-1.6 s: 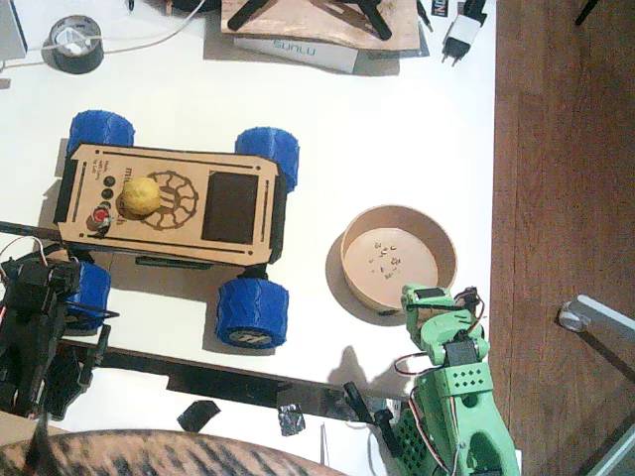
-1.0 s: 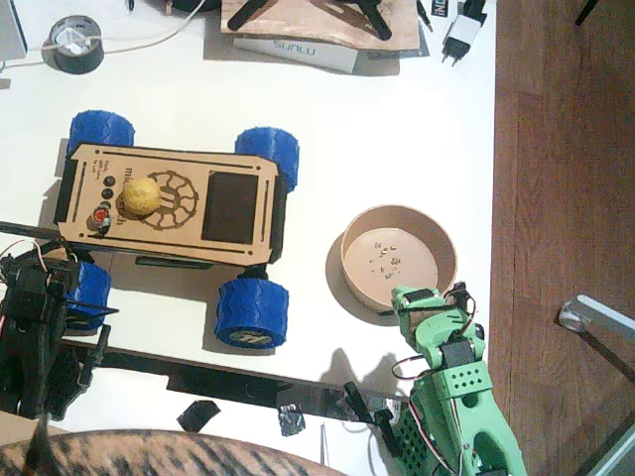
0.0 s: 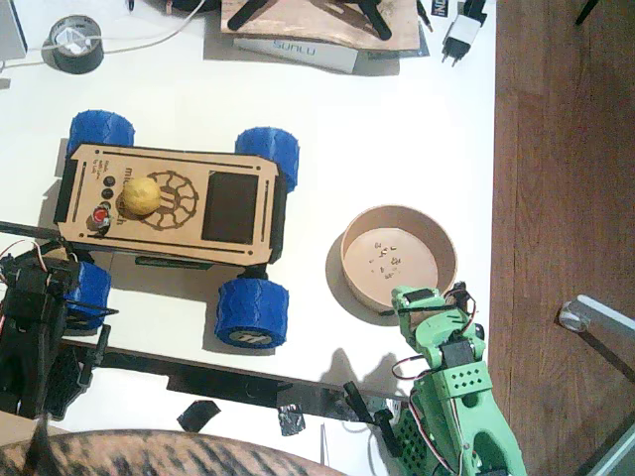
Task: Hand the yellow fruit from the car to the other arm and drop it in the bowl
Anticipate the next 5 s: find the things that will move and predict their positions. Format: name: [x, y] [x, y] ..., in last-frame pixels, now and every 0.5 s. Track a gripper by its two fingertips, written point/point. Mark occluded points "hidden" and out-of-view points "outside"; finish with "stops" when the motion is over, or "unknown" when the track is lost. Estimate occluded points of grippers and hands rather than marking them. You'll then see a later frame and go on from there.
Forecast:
left gripper: [75, 258]/[79, 265] [93, 230]/[96, 245] [110, 202]/[113, 225] [128, 175]/[130, 205] [124, 160]/[134, 206] [126, 146]/[142, 203] [130, 145]/[148, 203] [131, 152]/[149, 205] [133, 159]/[150, 206] [136, 156]/[152, 205] [141, 175]/[152, 205]

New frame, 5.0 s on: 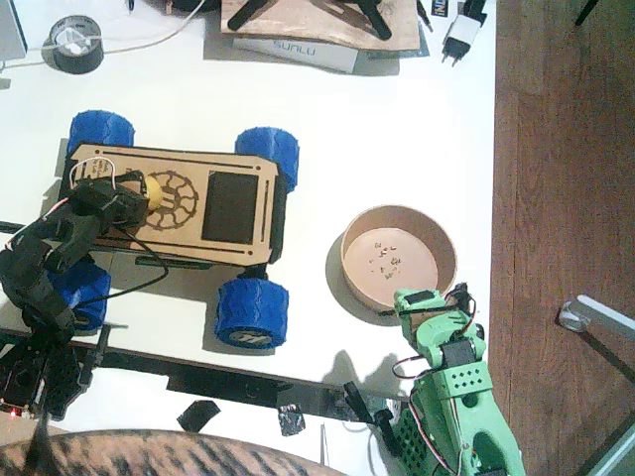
yellow fruit: [144, 193] [158, 217] [173, 242] [201, 274] [265, 327] [257, 334] [235, 334] [234, 333] [234, 333] [236, 334] [238, 337]
left gripper: [141, 175]/[152, 205] [157, 197]/[166, 233] [173, 220]/[179, 260] [202, 250]/[206, 295] [267, 302]/[269, 351] [261, 310]/[259, 356] [236, 309]/[236, 356] [236, 309]/[236, 355] [236, 309]/[236, 355] [237, 310]/[238, 356] [240, 313]/[241, 358]
right gripper: [396, 296]/[398, 302] [394, 287]/[397, 295] [392, 279]/[396, 287] [381, 275]/[385, 282] [336, 290]/[340, 293] [314, 317]/[320, 316] [301, 345]/[315, 333] [281, 365]/[312, 331] [263, 348]/[294, 318] [246, 338]/[277, 313] [227, 336]/[263, 315]

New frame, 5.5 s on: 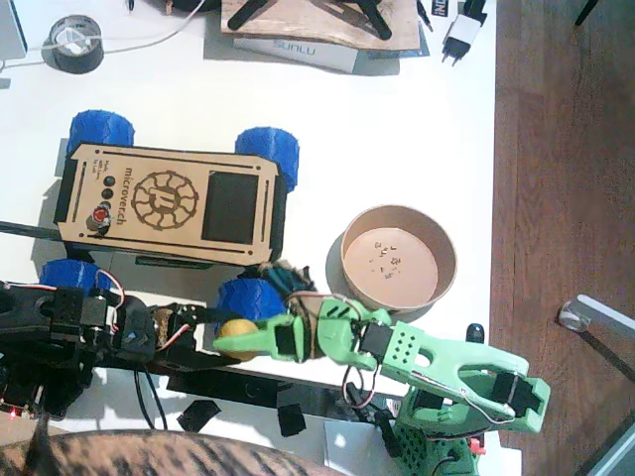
yellow fruit: [239, 340] [238, 338] [238, 338] [240, 337] [245, 328] [267, 289] [322, 228] [368, 217] [397, 223] [398, 231] [391, 238]
left gripper: [241, 316]/[241, 361] [240, 315]/[240, 359] [241, 315]/[241, 360] [240, 309]/[241, 360] [235, 284]/[242, 359] [218, 274]/[231, 351] [148, 254]/[175, 314] [94, 249]/[120, 290] [77, 254]/[84, 273] [77, 264]/[81, 272] [77, 265]/[81, 272]
right gripper: [213, 344]/[250, 324] [212, 353]/[247, 334] [219, 346]/[246, 334] [220, 345]/[247, 333] [226, 334]/[252, 324] [247, 291]/[273, 288] [307, 218]/[328, 233] [360, 201]/[373, 226] [393, 206]/[401, 234] [395, 219]/[403, 244] [392, 229]/[400, 253]

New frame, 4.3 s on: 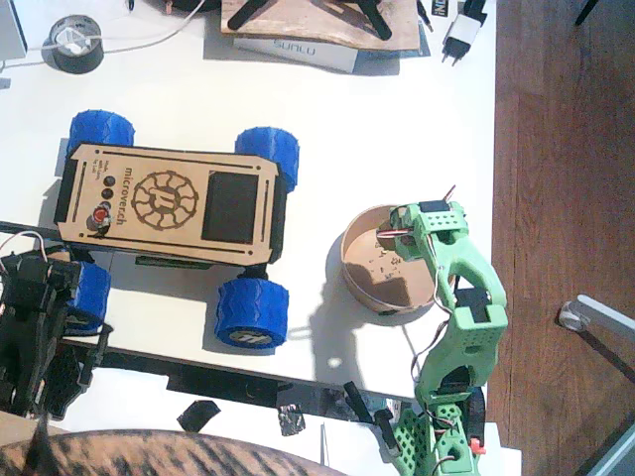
yellow fruit: [401, 228] [394, 235] [386, 242] [379, 249] stops
right gripper: [396, 214]/[404, 241] [393, 225]/[401, 249] [390, 236]/[398, 257] [387, 247]/[395, 266] [411, 255]/[412, 268] [421, 273]/[420, 282] [415, 285]/[415, 294] [410, 290]/[410, 299] [406, 295]/[407, 303] stops

